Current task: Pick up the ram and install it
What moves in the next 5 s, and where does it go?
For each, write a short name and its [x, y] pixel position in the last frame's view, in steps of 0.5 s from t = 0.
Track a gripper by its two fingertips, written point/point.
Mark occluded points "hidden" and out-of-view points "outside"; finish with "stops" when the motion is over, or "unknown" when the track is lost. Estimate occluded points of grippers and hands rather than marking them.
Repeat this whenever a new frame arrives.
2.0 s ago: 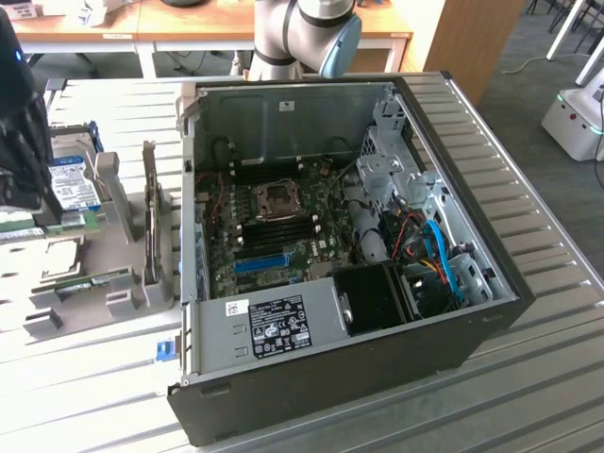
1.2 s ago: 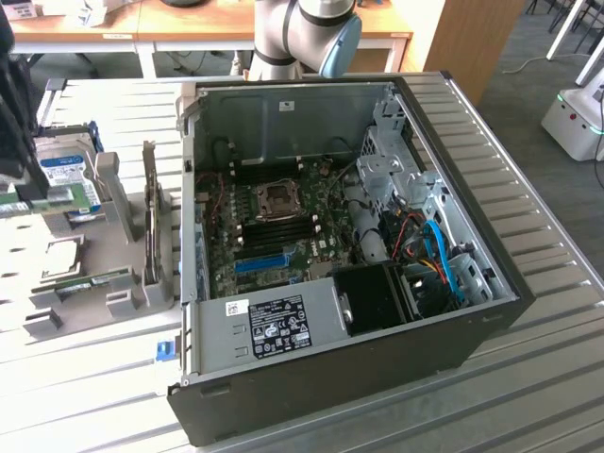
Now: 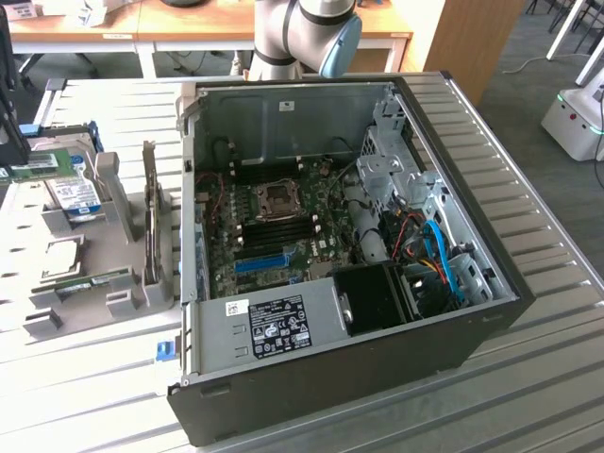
green RAM stick: [1, 170] [1, 170] [1, 168] [0, 164] [0, 160] [7, 160] [13, 159] [25, 158] [39, 157] [53, 156] [65, 156]
black robot gripper: [13, 165]/[15, 161] [13, 165]/[15, 161] [12, 164]/[14, 160] [10, 160]/[12, 156] [9, 156]/[10, 152] [19, 155]/[21, 151] [29, 154]/[31, 150] [43, 153]/[45, 149] [59, 152]/[61, 149] [75, 151]/[77, 148] [88, 150]/[90, 146]

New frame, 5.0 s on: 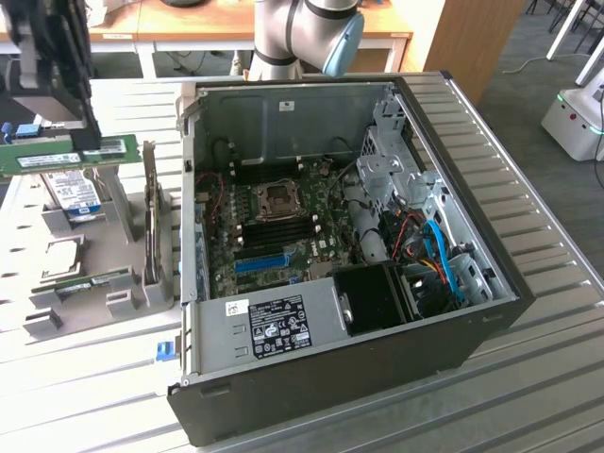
green RAM stick: [65, 156] [83, 154] [97, 152] [109, 151] [122, 150] [135, 149] [149, 148] [163, 147] [177, 145] [190, 145] [202, 144]
black robot gripper: [88, 150]/[90, 146] [104, 149]/[105, 145] [117, 148]/[118, 144] [130, 147]/[131, 143] [142, 145]/[143, 142] [156, 144]/[157, 141] [170, 144]/[170, 140] [183, 143]/[184, 139] [197, 142]/[198, 138] [210, 140]/[211, 136] [223, 139]/[223, 135]

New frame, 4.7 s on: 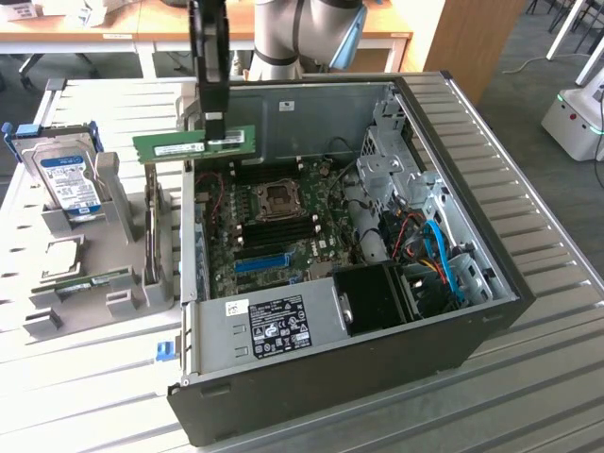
green RAM stick: [195, 144] [207, 143] [219, 142] [231, 142] [243, 141] [254, 141] [259, 140] [264, 140] [267, 142] [267, 150] [267, 157]
black robot gripper: [215, 140]/[216, 136] [228, 139]/[228, 135] [240, 137]/[240, 134] [252, 137]/[252, 133] [264, 136]/[264, 132] [275, 135]/[275, 131] [280, 135]/[280, 131] [285, 134]/[285, 130] [288, 137]/[288, 134] [287, 145]/[287, 141] [287, 152]/[287, 148]

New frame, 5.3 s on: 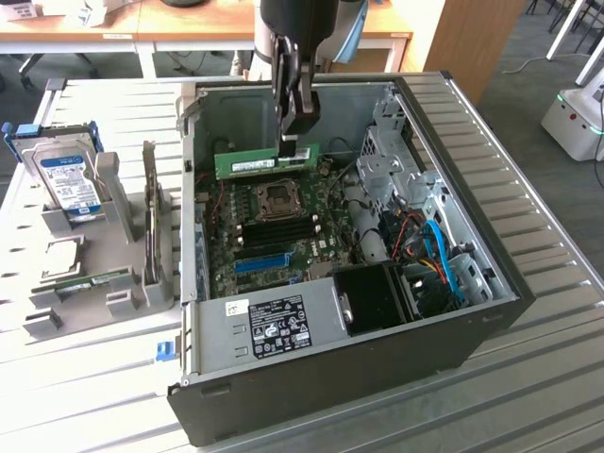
green RAM stick: [267, 161] [267, 166] [267, 168] [266, 166] [265, 161] [264, 156] [263, 152] [262, 149] [262, 149] [266, 149] [273, 148]
black robot gripper: [287, 157]/[287, 153] [287, 161]/[287, 158] [286, 164]/[286, 160] [285, 161]/[285, 157] [284, 156]/[284, 152] [282, 151]/[282, 147] [281, 147]/[281, 143] [280, 144]/[280, 141] [280, 144]/[280, 141] [284, 144]/[284, 140] [291, 144]/[291, 140]

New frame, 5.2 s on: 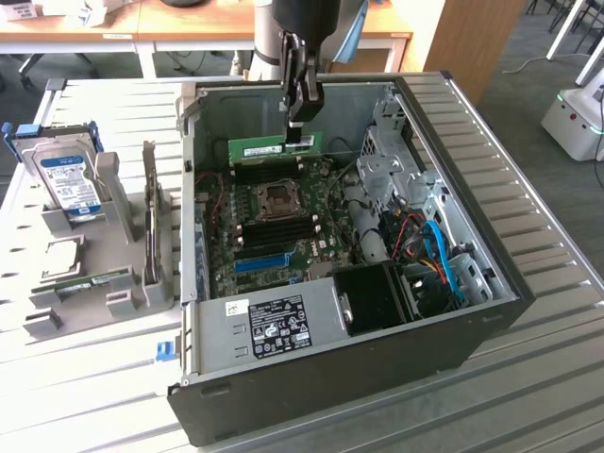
green RAM stick: [276, 148] [276, 149] [275, 152] [275, 158] [277, 159] [280, 160] stops
black robot gripper: [293, 143]/[293, 140] [293, 144]/[293, 140] [293, 148]/[293, 144] [293, 153]/[293, 149] [295, 154]/[295, 151] [297, 156]/[297, 152] stops

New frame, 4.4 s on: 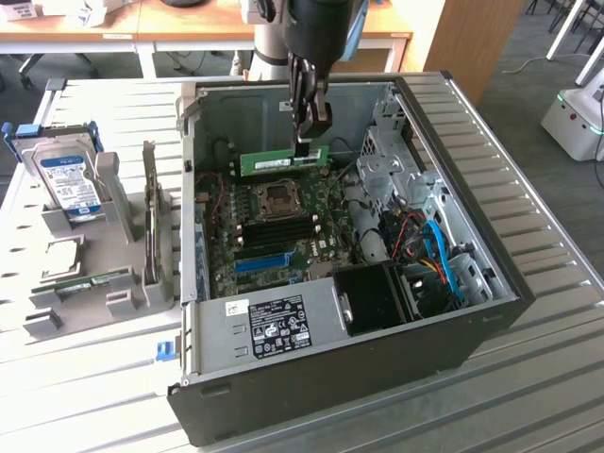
green RAM stick: [285, 161] [285, 161] [284, 160] [284, 163] [284, 166] [284, 172] [283, 178] [283, 183] [283, 188] [283, 193] [282, 198]
black robot gripper: [301, 157]/[301, 153] [301, 156]/[301, 152] [301, 156]/[301, 152] [301, 159]/[301, 155] [300, 162]/[300, 159] [300, 168]/[300, 164] [299, 174]/[299, 170] [298, 179]/[298, 175] [298, 185]/[298, 181] [298, 190]/[298, 186] [297, 195]/[297, 191]

